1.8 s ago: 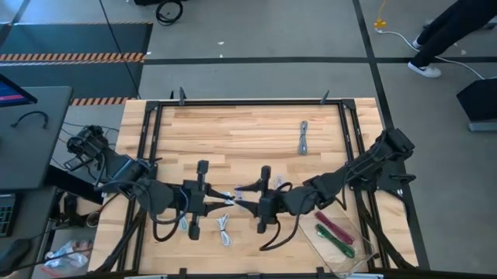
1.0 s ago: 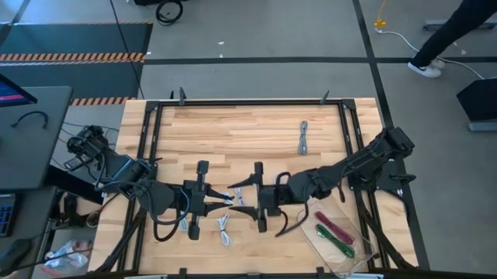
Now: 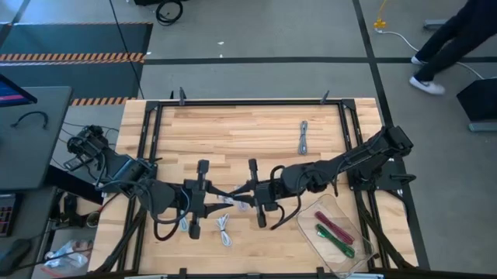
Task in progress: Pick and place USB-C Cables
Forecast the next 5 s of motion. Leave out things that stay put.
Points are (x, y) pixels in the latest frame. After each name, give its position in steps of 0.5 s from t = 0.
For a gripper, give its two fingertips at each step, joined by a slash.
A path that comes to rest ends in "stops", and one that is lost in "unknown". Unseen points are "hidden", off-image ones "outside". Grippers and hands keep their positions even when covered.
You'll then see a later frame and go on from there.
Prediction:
white coiled cable: (228, 198) (256, 166) hidden (327, 250) (328, 249) hidden hidden hidden hidden (331, 251) (331, 251)
robot's left gripper: (235, 197)/(234, 205) (223, 211)/(221, 222) (220, 225)/(219, 232) (225, 221)/(225, 228) (225, 220)/(225, 228) (225, 221)/(225, 228) (225, 221)/(225, 228) (225, 221)/(225, 228) (225, 220)/(225, 228) (215, 212)/(217, 218) (196, 210)/(201, 213)
robot's right gripper: (226, 197)/(226, 196) (256, 165)/(256, 165) (311, 201)/(311, 200) (331, 252)/(331, 251) (338, 255)/(339, 255) (338, 252)/(338, 252) (340, 252)/(340, 252) (337, 252)/(339, 250) (337, 252)/(341, 247) (343, 228)/(348, 222) (312, 203)/(316, 196)

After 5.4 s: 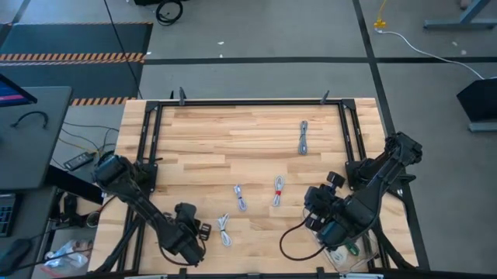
light blue coiled cable: hidden hidden hidden hidden (192, 205) (220, 200) (237, 215) (238, 216) (238, 216) (240, 213) (242, 209)
robot's left gripper: (188, 221)/(194, 222) (177, 217)/(183, 219) (178, 219)/(184, 219) (180, 220)/(186, 221) (184, 219)/(187, 219) (219, 198)/(220, 199) (231, 217)/(232, 218) (231, 217)/(231, 218) (232, 216)/(232, 217) (235, 210)/(235, 212) (235, 211)/(236, 213)
robot's right gripper: (309, 198)/(312, 191) (311, 195)/(314, 188) (312, 195)/(315, 188) (314, 196)/(317, 190) (313, 198)/(315, 191) (293, 195)/(296, 188) (250, 209)/(251, 200) (253, 227)/(252, 218) (240, 216)/(239, 204) (239, 228)/(236, 213) (241, 219)/(239, 206)

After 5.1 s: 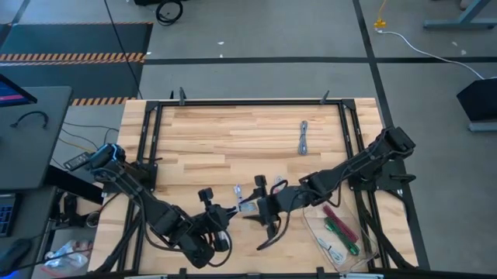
light blue coiled cable: (243, 208) (244, 210) (244, 210) (244, 210) (252, 198) (272, 176) (314, 212) hidden hidden (338, 239) (337, 242)
robot's left gripper: (235, 211)/(236, 212) (235, 211)/(236, 213) (235, 211)/(236, 213) (235, 211)/(236, 213) (236, 212)/(237, 214) (242, 213)/(244, 223) (241, 209)/(243, 219) stops
robot's right gripper: (241, 215)/(239, 201) (244, 214)/(241, 201) (248, 222)/(245, 209) (245, 217)/(242, 207) (246, 210)/(245, 206) (277, 175)/(277, 171) (320, 215)/(320, 212) (352, 226)/(354, 224) (346, 247)/(348, 244) (346, 241)/(347, 238) (340, 241)/(341, 238)

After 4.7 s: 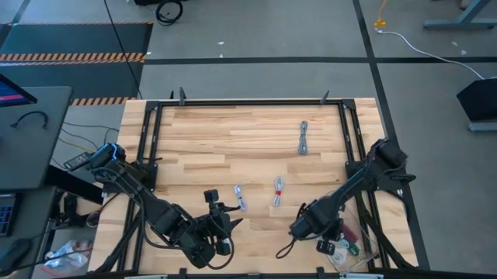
light blue coiled cable: (338, 239) (337, 243) (335, 246) (334, 250) stops
robot's left gripper: (240, 208)/(243, 218) (240, 208)/(242, 218) (240, 208)/(242, 218) (240, 208)/(243, 218) (240, 208)/(243, 218) (240, 208)/(243, 218) (211, 195)/(216, 202) (216, 214)/(222, 217) (213, 227)/(217, 230) (219, 219)/(223, 222) (224, 211)/(228, 215)
robot's right gripper: (341, 239)/(341, 236) (342, 245)/(343, 242) (341, 251)/(342, 248) (337, 251)/(338, 247) (336, 250)/(338, 242) (321, 238)/(324, 230) (295, 236)/(295, 227) (294, 222)/(292, 212) stops

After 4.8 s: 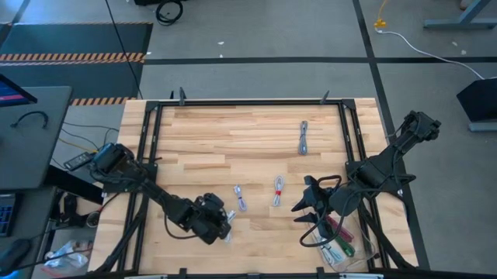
white cable with black tie: (228, 227) (228, 225) (230, 228) (230, 227) (229, 228) (226, 224) (225, 220) (223, 218) (222, 216) (228, 215) (248, 204)
robot's left gripper: (223, 214)/(227, 218) (225, 210)/(229, 214) (227, 218)/(230, 223) (228, 214)/(231, 218) (228, 215)/(231, 220) (230, 214)/(230, 216) (230, 217)/(230, 217) (222, 218)/(222, 218) (218, 212)/(222, 220) (227, 213)/(227, 214) (247, 204)/(247, 205)
robot's right gripper: (295, 221)/(293, 212) (295, 221)/(293, 211) (295, 221)/(293, 211) (295, 221)/(293, 211) (295, 221)/(293, 211) (293, 220)/(292, 211) (293, 220)/(292, 211) (293, 220)/(292, 211) (293, 219)/(292, 211) (293, 219)/(291, 211) (286, 206)/(285, 198)

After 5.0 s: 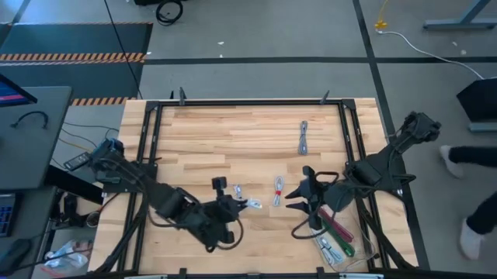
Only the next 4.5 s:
white cable with black tie: (248, 204) (242, 205) (241, 199) (241, 198) (238, 181) (283, 174) (329, 218) (339, 249) (341, 254) (337, 252)
robot's left gripper: (247, 204)/(247, 205) (240, 203)/(241, 204) (240, 202)/(240, 204) (239, 202)/(240, 204) (244, 208)/(244, 214) (236, 202)/(236, 212) (237, 196)/(238, 205) stops
robot's right gripper: (286, 206)/(285, 198) (258, 220)/(255, 210) (244, 210)/(242, 196) (242, 204)/(241, 196) (242, 183)/(242, 181) (281, 175)/(281, 173) (333, 208)/(334, 207) (344, 241)/(344, 239) (339, 244)/(340, 242) (330, 240)/(331, 239)

